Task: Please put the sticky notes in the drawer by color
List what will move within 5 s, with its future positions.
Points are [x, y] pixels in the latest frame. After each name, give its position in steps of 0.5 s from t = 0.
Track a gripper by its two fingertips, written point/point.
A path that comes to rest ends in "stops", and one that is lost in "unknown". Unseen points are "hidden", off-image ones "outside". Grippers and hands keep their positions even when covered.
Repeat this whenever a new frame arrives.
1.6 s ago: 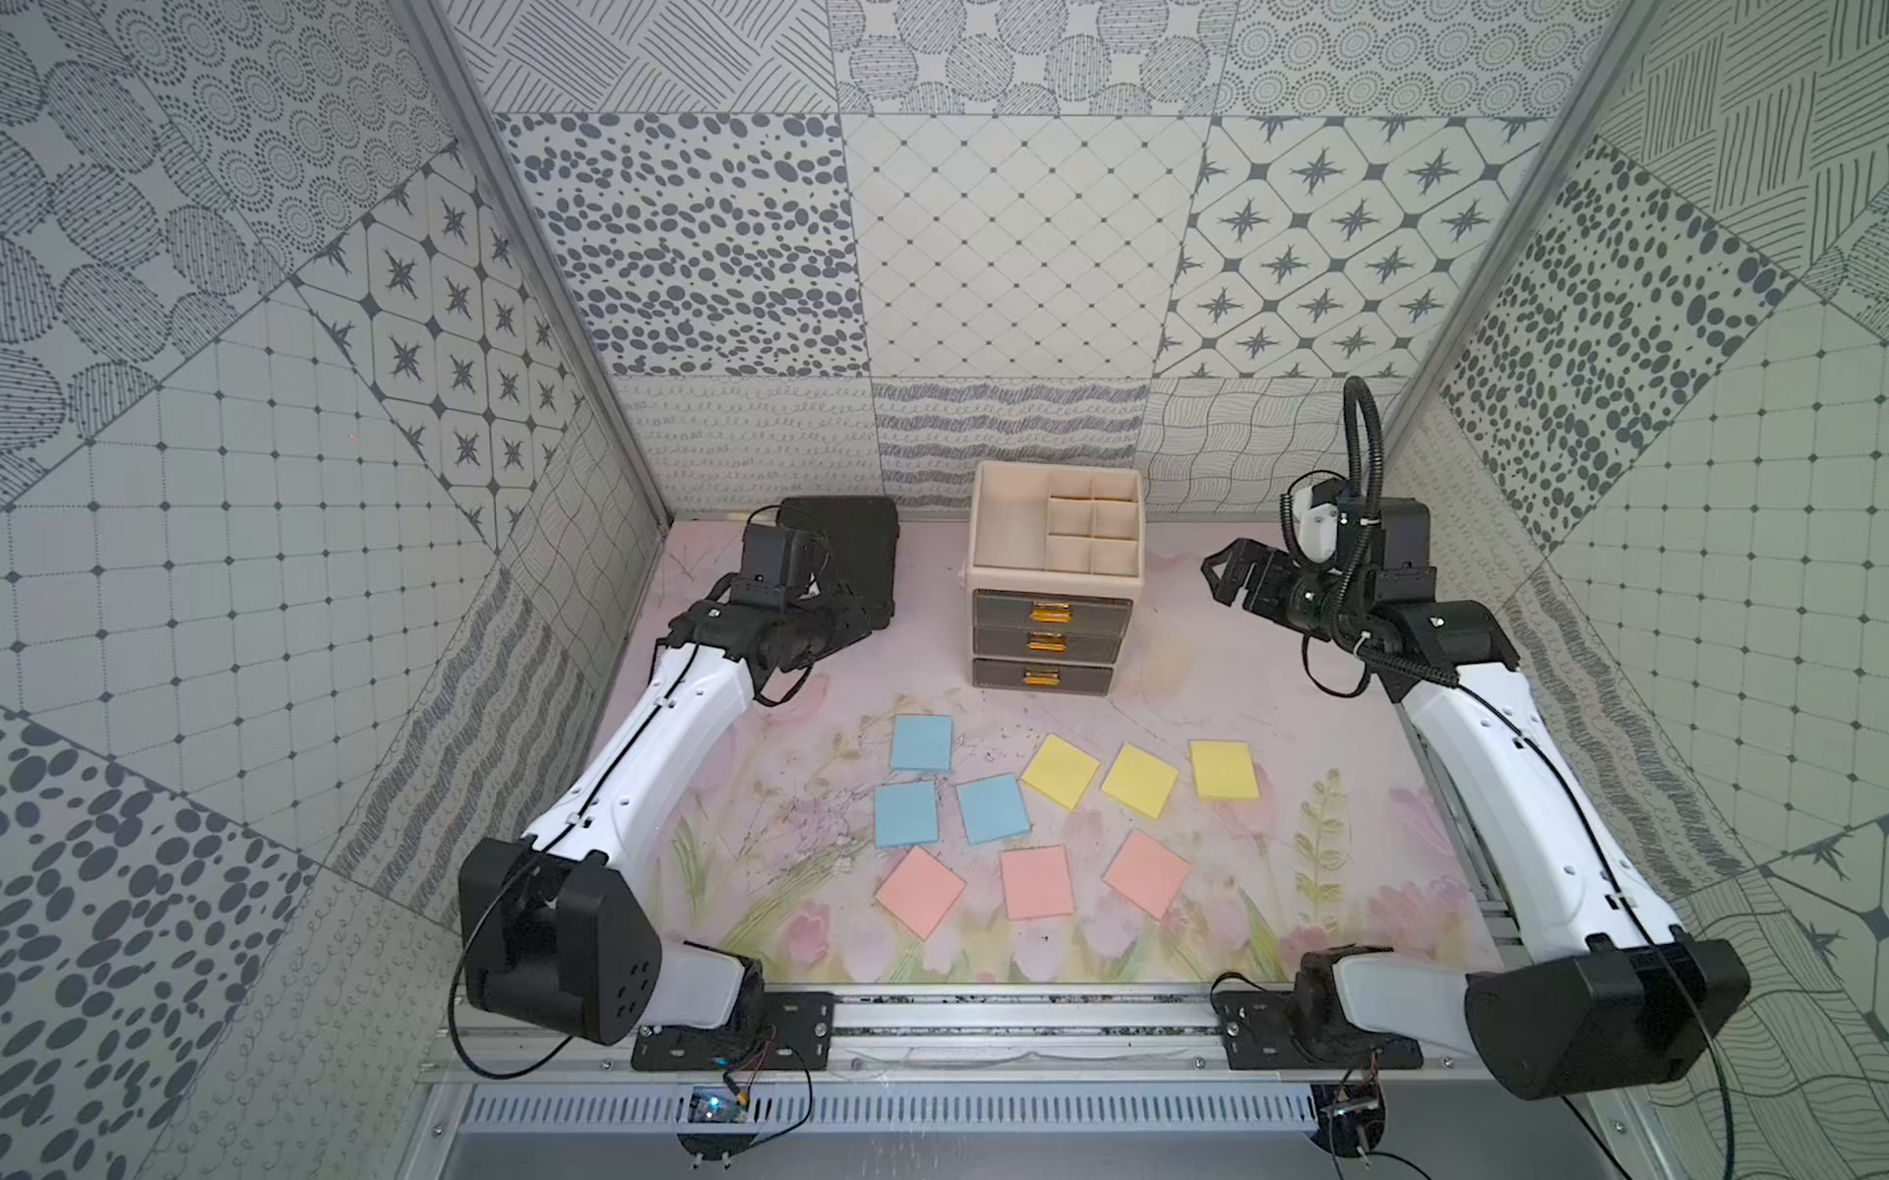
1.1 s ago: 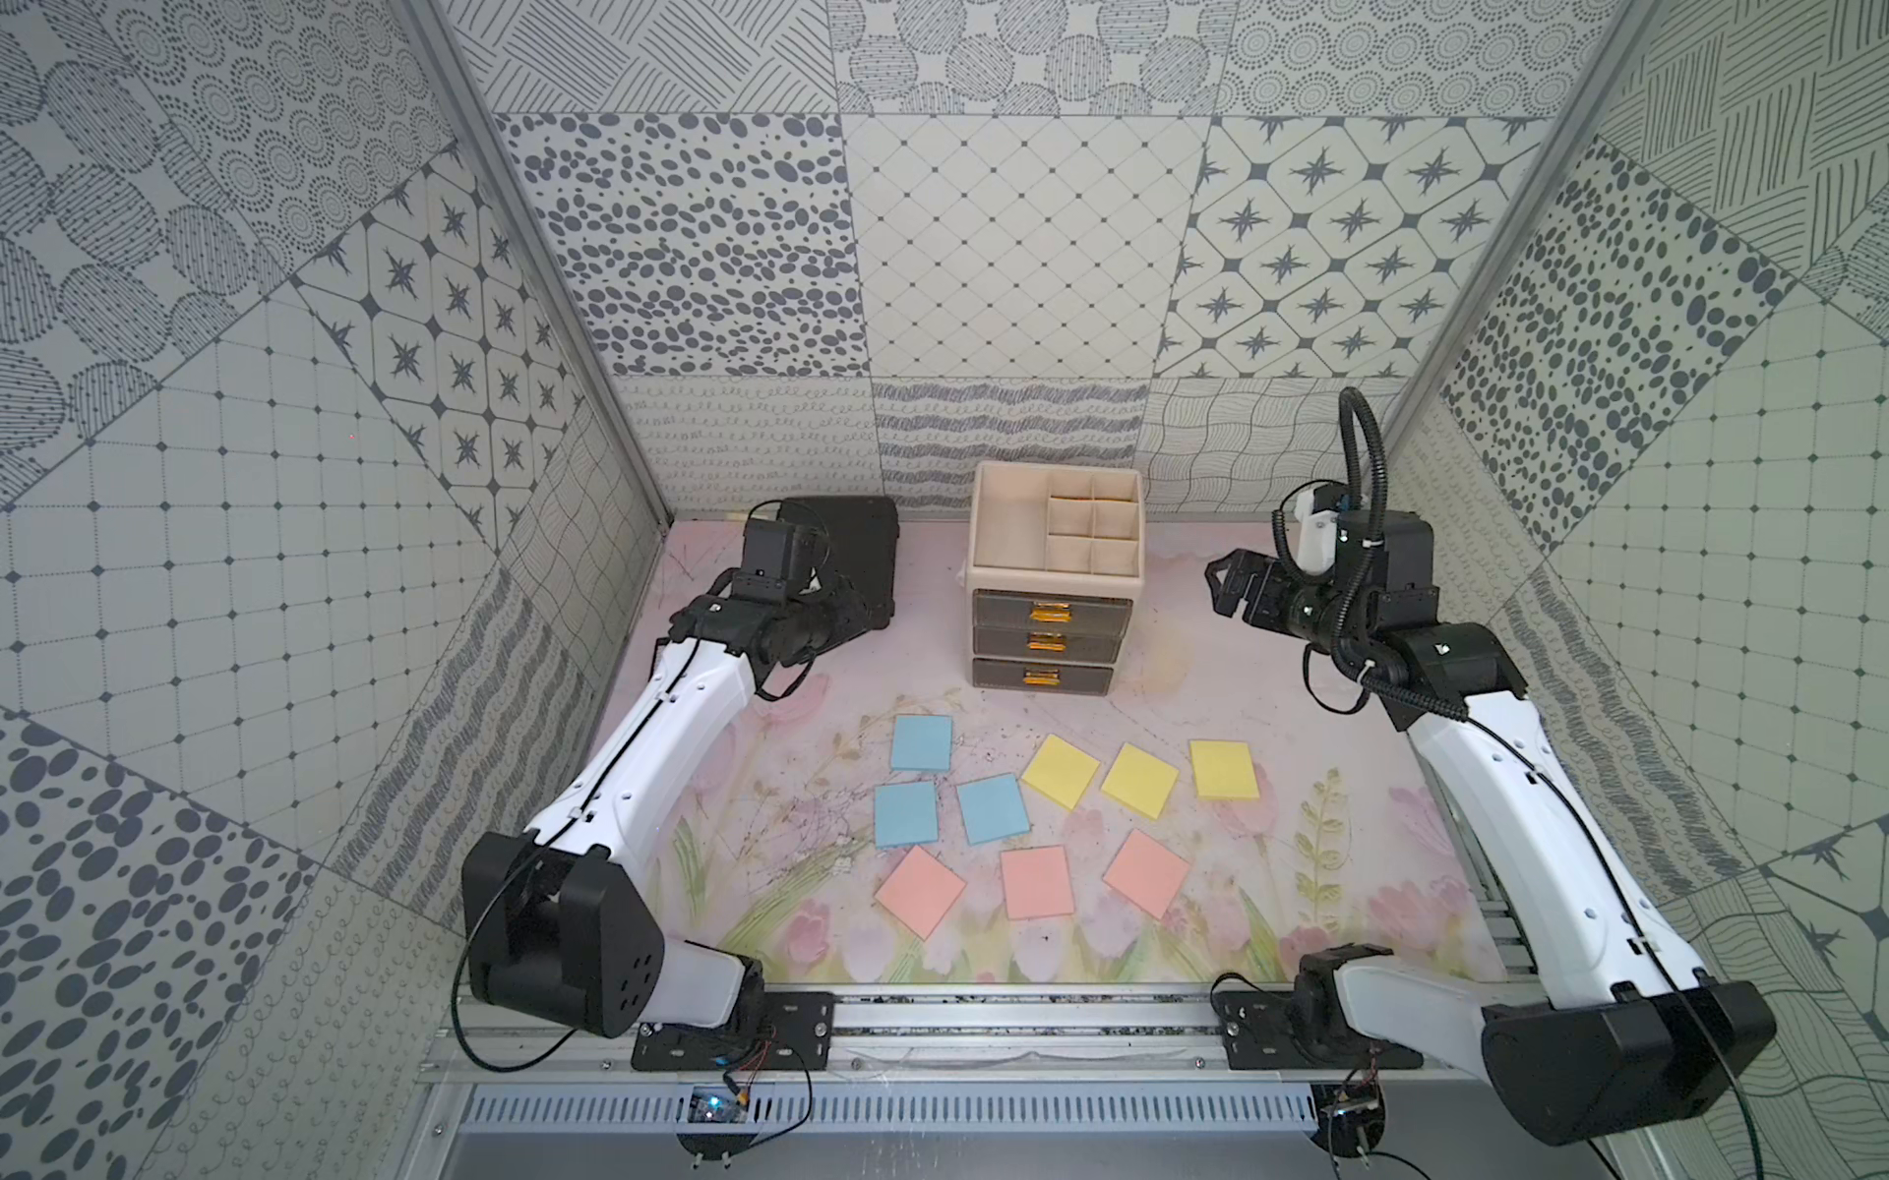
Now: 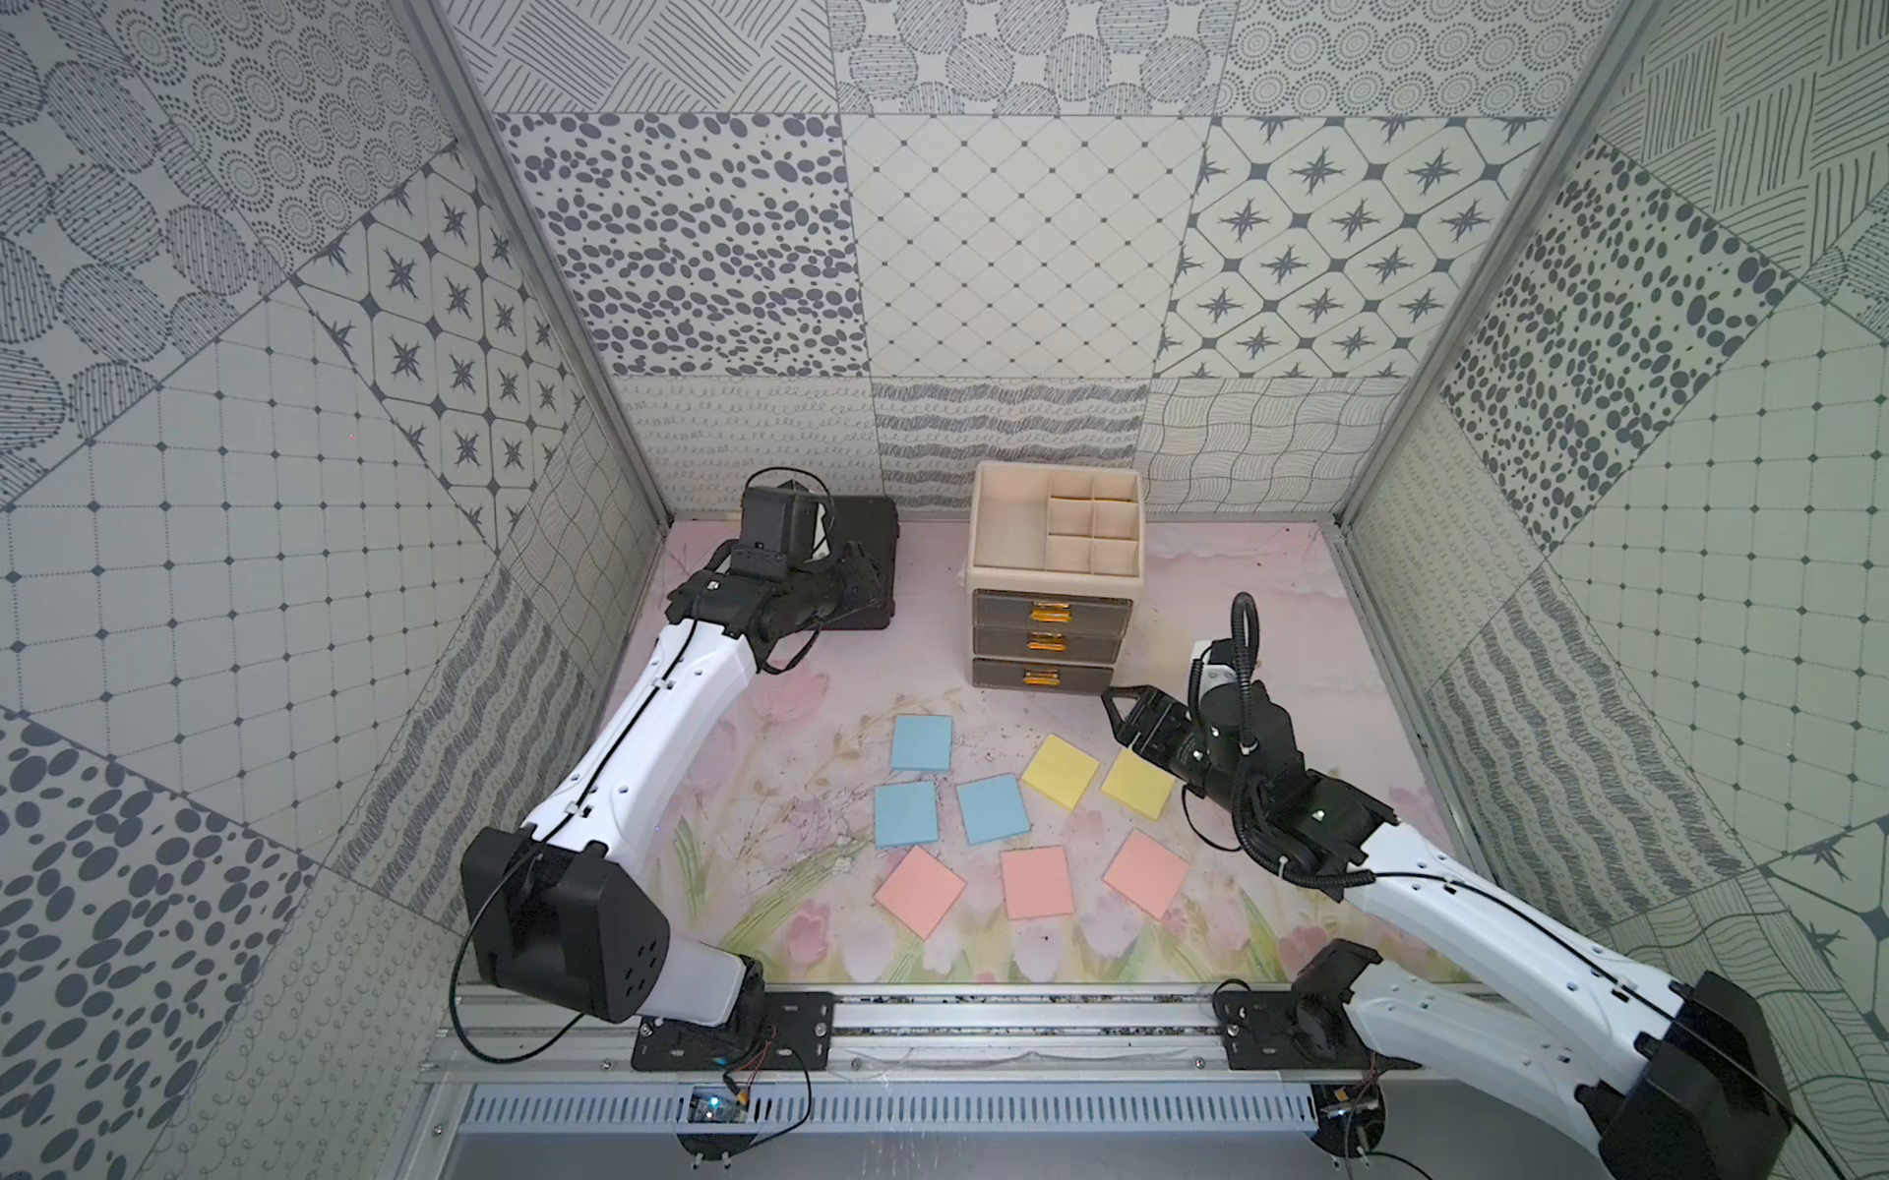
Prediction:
robot's left gripper: [847, 586]/[882, 571] [873, 550]/[907, 535] [878, 554]/[911, 541] [880, 552]/[913, 539] [880, 553]/[913, 540] [880, 555]/[913, 542] [881, 558]/[914, 546] [880, 564]/[913, 552] [880, 565]/[913, 553] [895, 563]/[928, 553] [899, 564]/[932, 555]
robot's right gripper: [1104, 693]/[1139, 714] [1061, 624]/[1083, 646] [1051, 602]/[1067, 626] [1048, 606]/[1062, 635] [1040, 617]/[1052, 641] [1037, 614]/[1049, 637] stops

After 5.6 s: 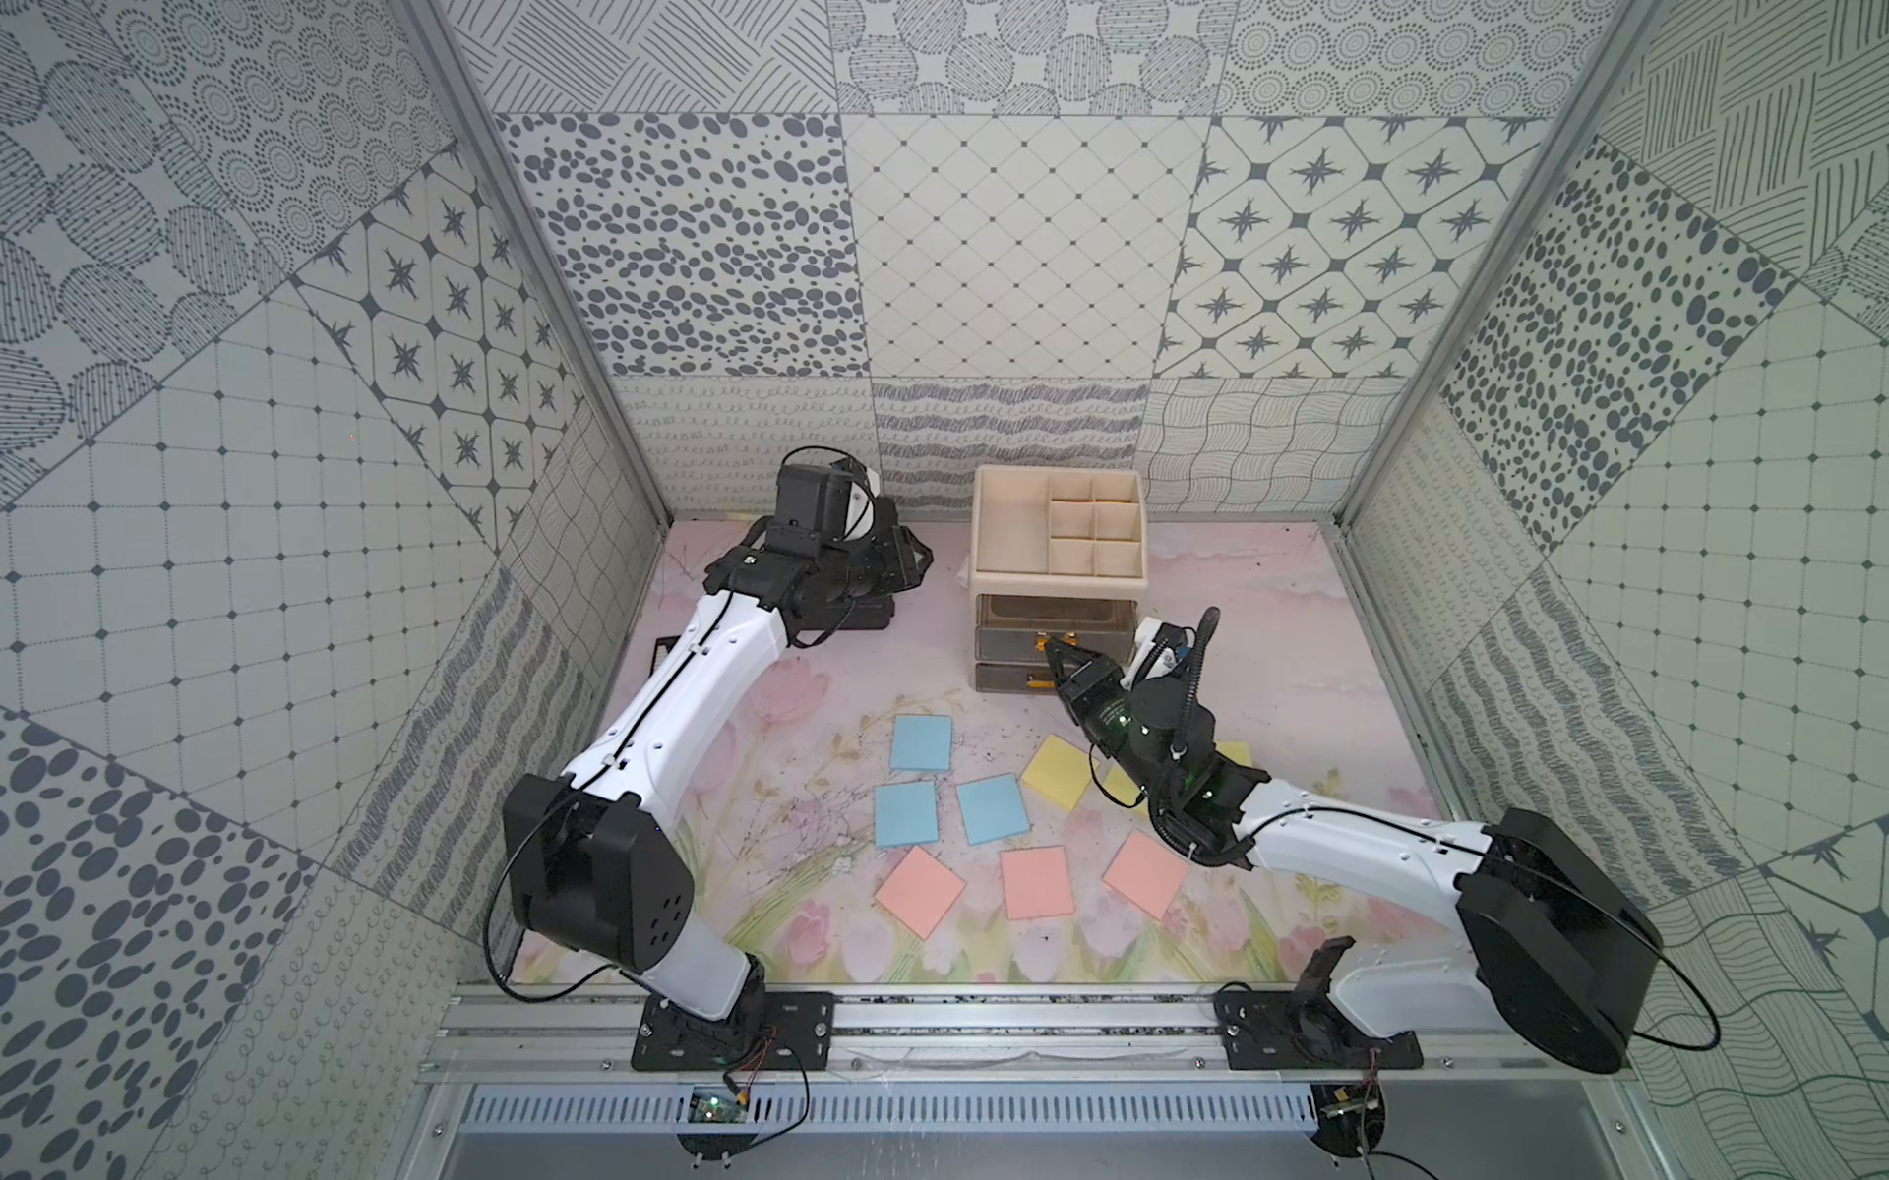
robot's left gripper: [899, 565]/[932, 556] [899, 566]/[932, 558] [899, 568]/[932, 559] [899, 568]/[932, 560] [897, 562]/[931, 553] [894, 575]/[927, 568] [889, 597]/[923, 589] stops
robot's right gripper: [1047, 644]/[1051, 653] [1039, 656]/[1043, 663] [1041, 659]/[1052, 674] [1039, 644]/[1066, 679] [1158, 647]/[1192, 679] [1224, 660]/[1301, 699] [1185, 759]/[1259, 788] [1193, 768]/[1265, 795] stops

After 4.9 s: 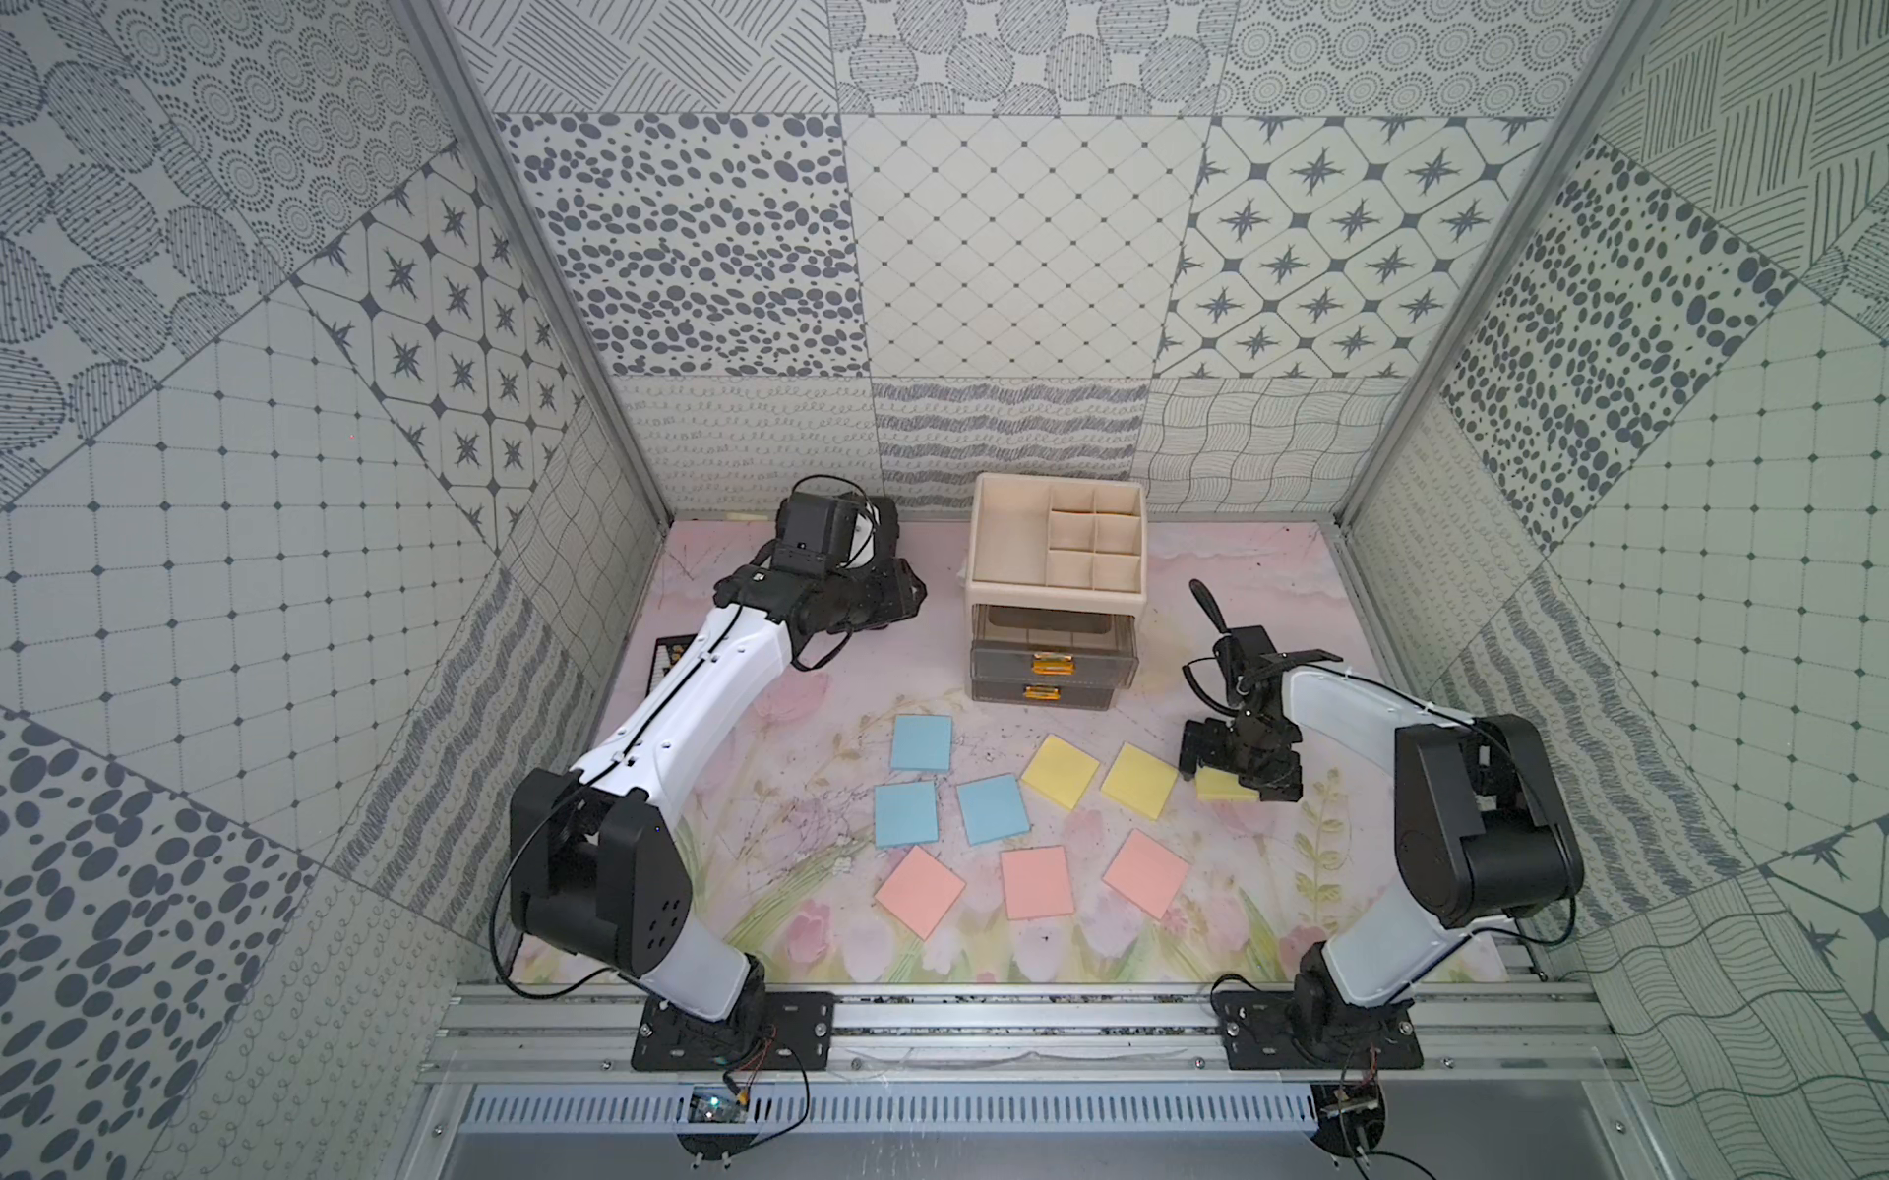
yellow sticky note pad: [1222, 770] [1224, 769] [1230, 765] [1241, 746] [1240, 697] [1185, 636] [1130, 578] [1086, 581] [1068, 582] stops
robot's right gripper: [1188, 777]/[1260, 797] [1192, 778]/[1257, 796] [1199, 777]/[1258, 793] [1211, 765]/[1269, 780] [1227, 700]/[1288, 718] [1200, 630]/[1264, 643] [1105, 604]/[1167, 610] [1055, 608]/[1117, 611] [1035, 611]/[1097, 610] stops

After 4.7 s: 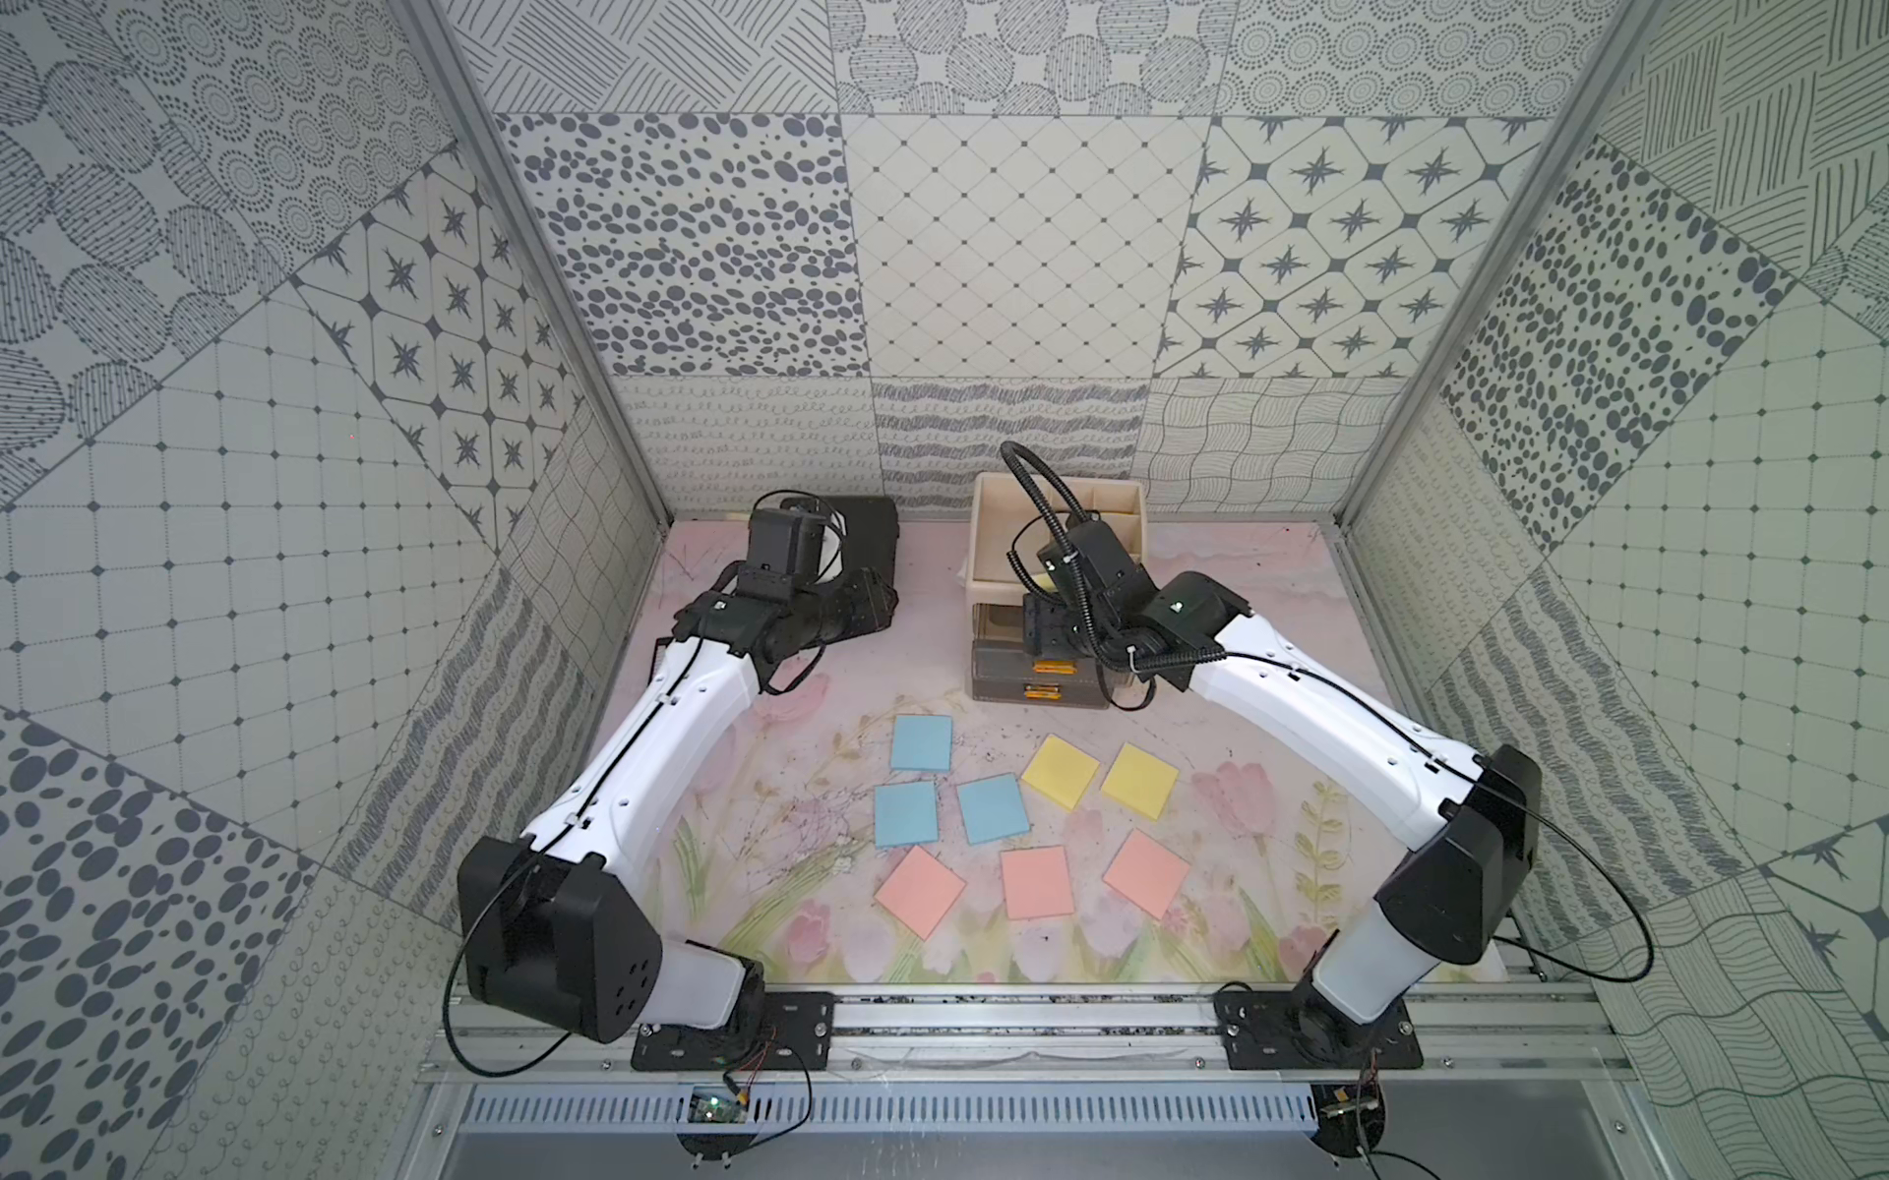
yellow sticky note pad: [1057, 587] [1066, 584] [1061, 586] [1056, 589] [1056, 592] hidden [1066, 631] stops
robot's right gripper: [1029, 620]/[1091, 618] [1038, 612]/[1101, 611] [1030, 604]/[1093, 601] [1028, 604]/[1094, 600] [1029, 621]/[1096, 617] [1023, 620]/[1100, 616] [1067, 586]/[1148, 586] [1144, 713]/[1232, 708] [1129, 811]/[1206, 807] [1117, 796]/[1189, 798] [1111, 784]/[1182, 790]

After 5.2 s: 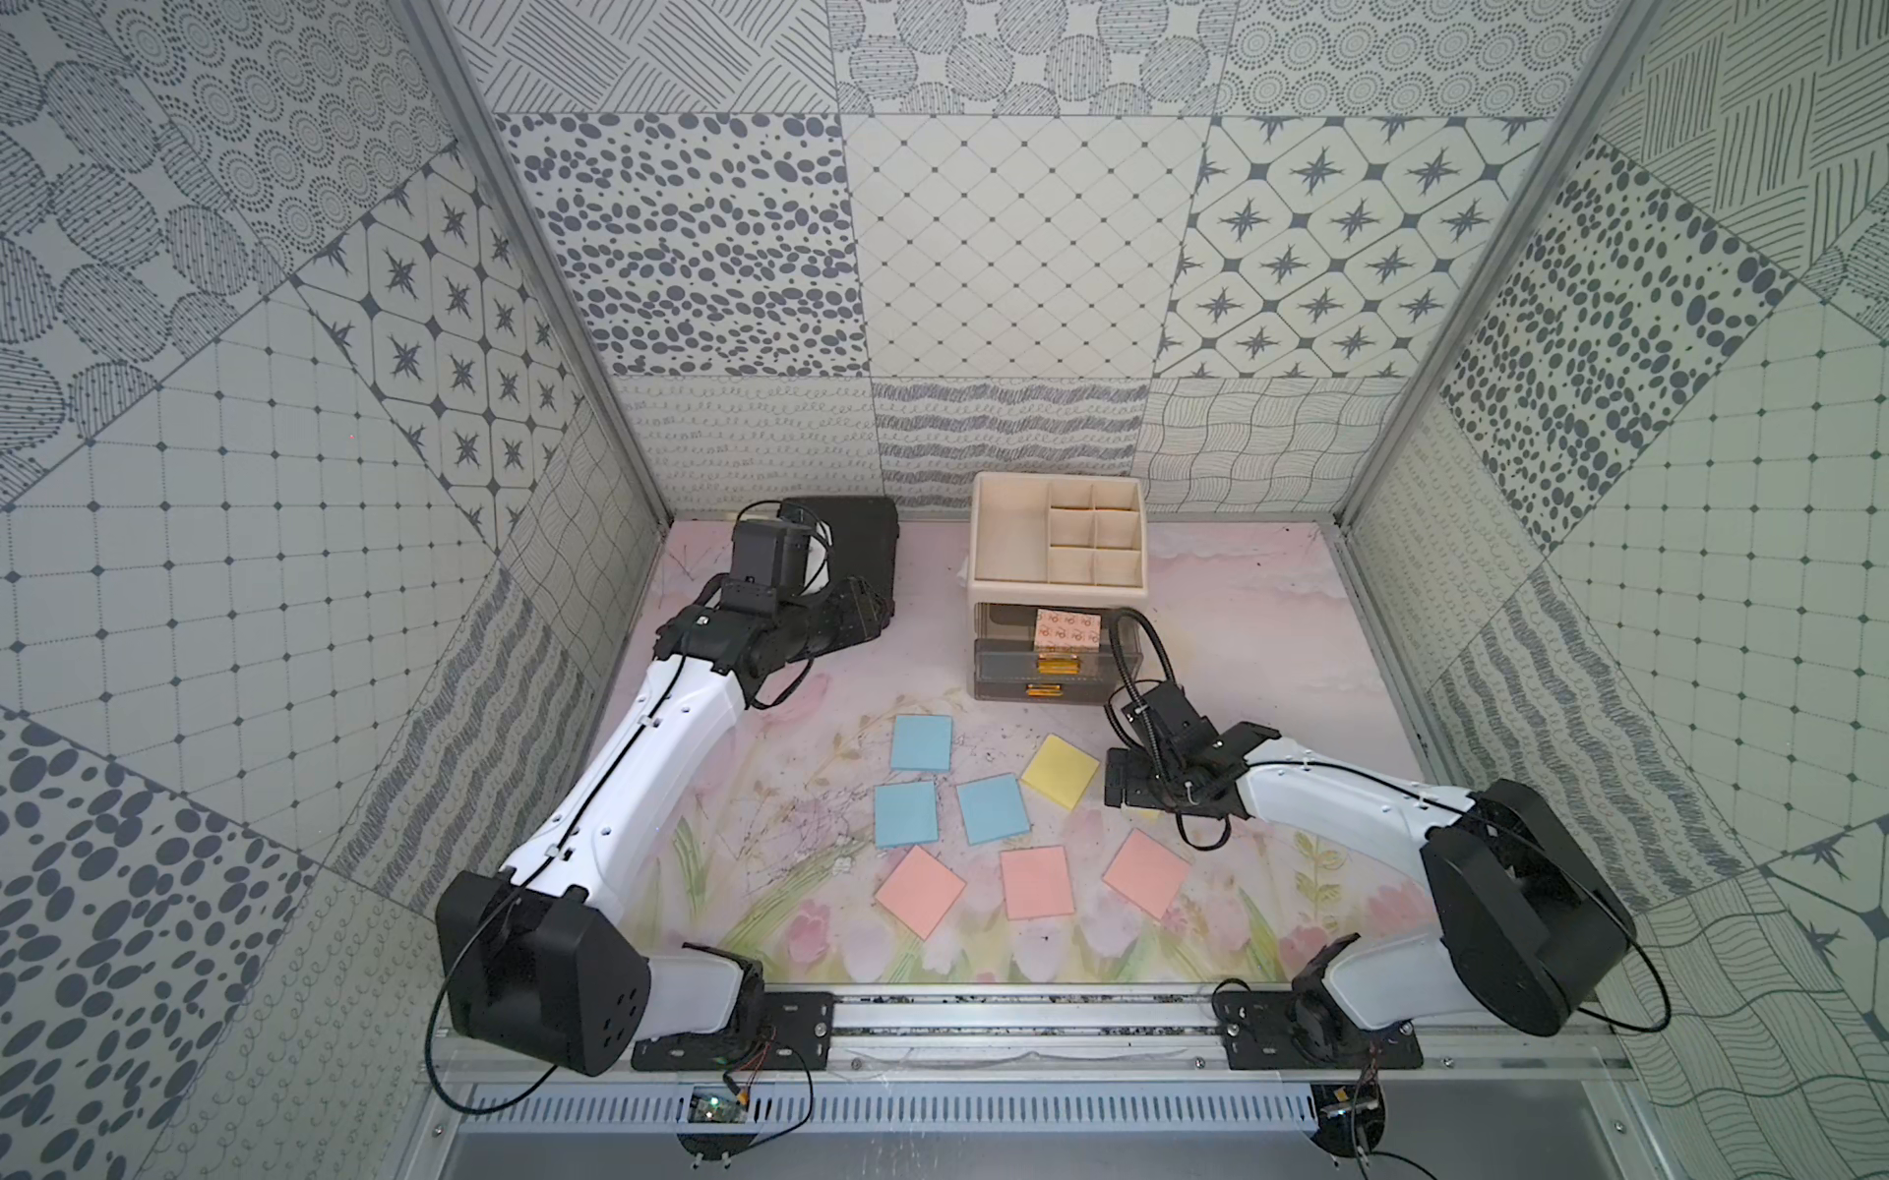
yellow sticky note pad: hidden [1139, 782] [1139, 782] hidden hidden hidden hidden hidden [1092, 569] [1048, 567] [1034, 562]
robot's right gripper: [1111, 784]/[1181, 791] [1104, 775]/[1173, 785] [1104, 772]/[1174, 782] [1118, 778]/[1176, 786] [1120, 780]/[1171, 786] [1142, 781]/[1193, 787] [1171, 711]/[1229, 717] [1119, 629]/[1177, 633] [1052, 591]/[1109, 590] [1015, 588]/[1074, 580] [1010, 578]/[1069, 570]

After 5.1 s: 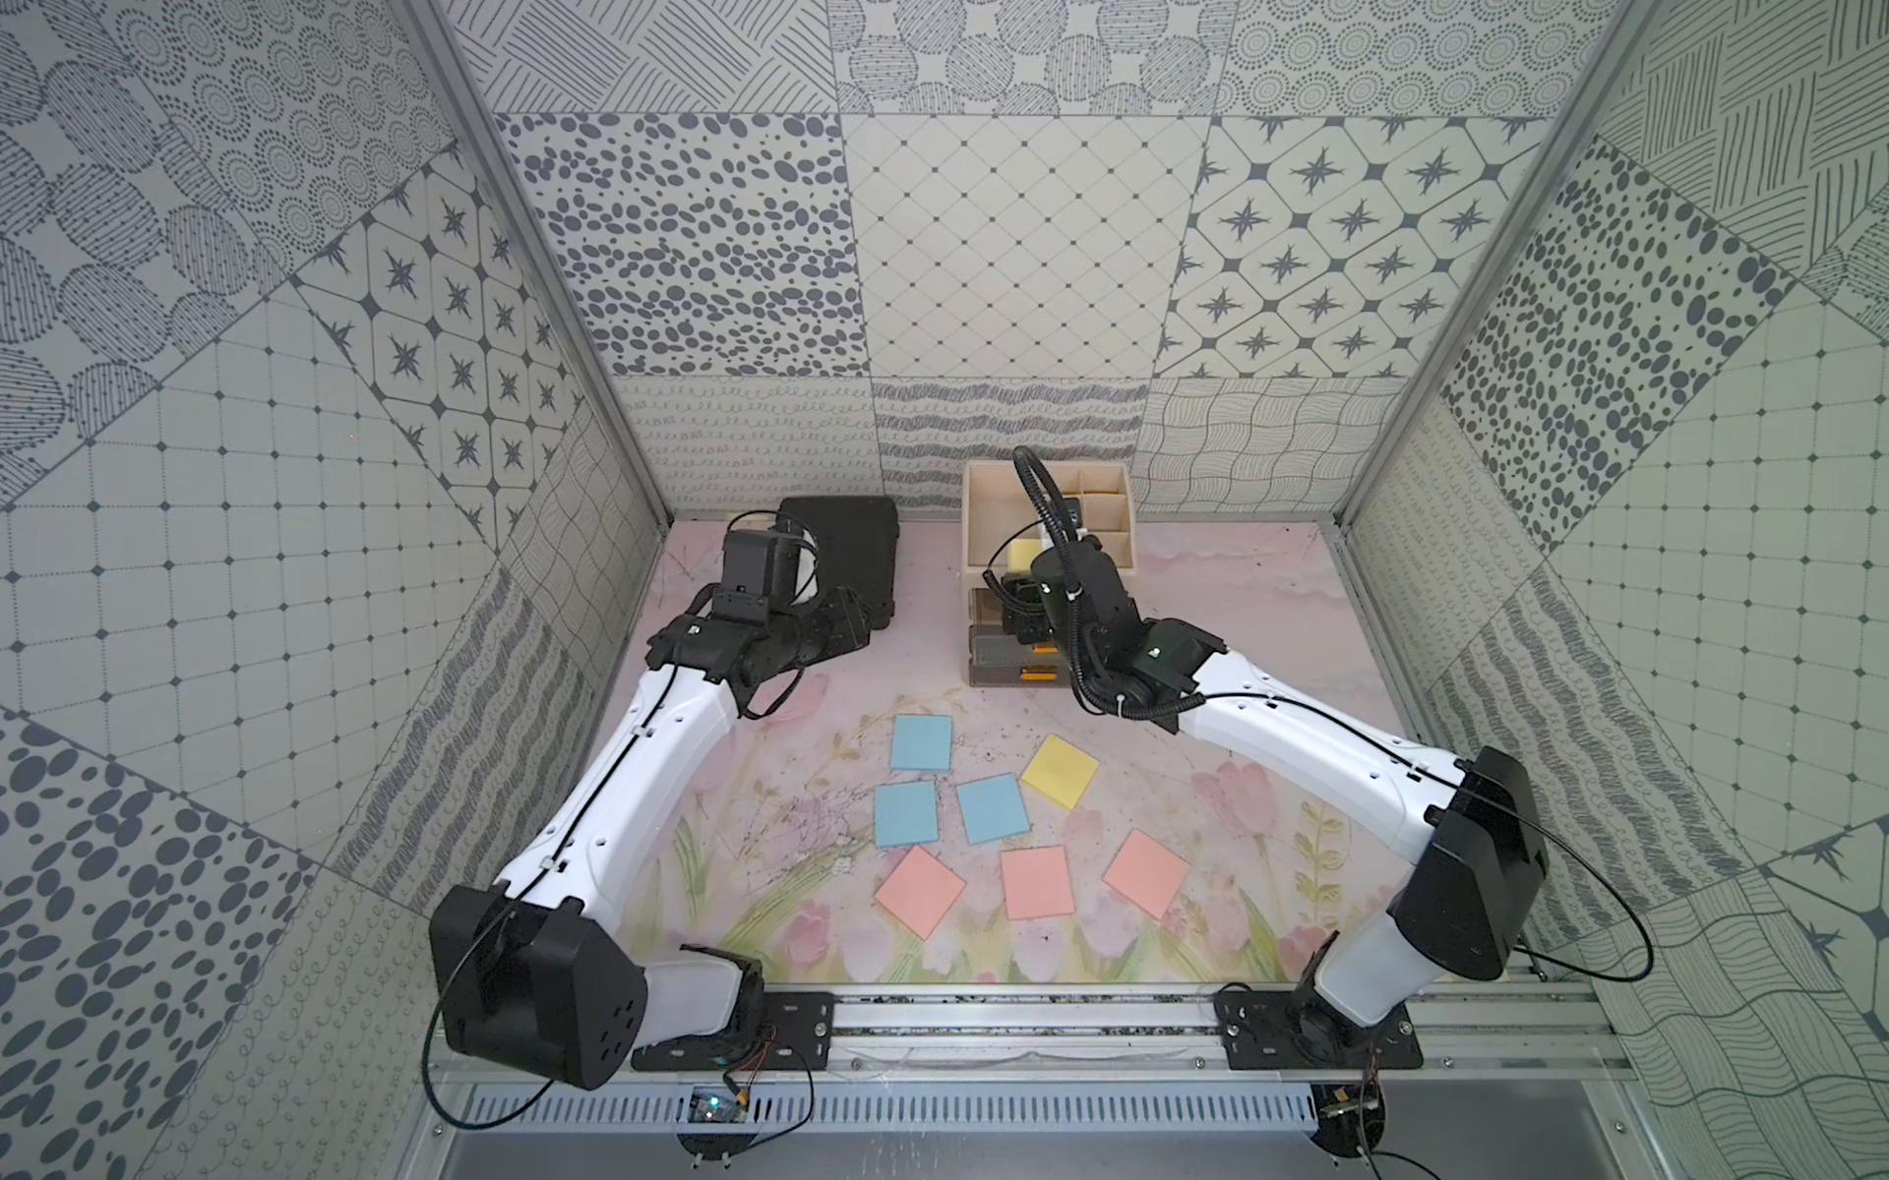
yellow sticky note pad: [1033, 560] hidden hidden [1030, 608] stops
robot's right gripper: [1008, 578]/[1069, 570] [1001, 584]/[1074, 574] [1002, 585]/[1078, 574] [1088, 547]/[1160, 543] [1107, 662]/[1174, 669] [1050, 763]/[1123, 778] [1018, 765]/[1088, 780] [1025, 764]/[1095, 782] [1025, 766]/[1094, 784] [1044, 771]/[1084, 781] [1056, 769]/[1099, 779]

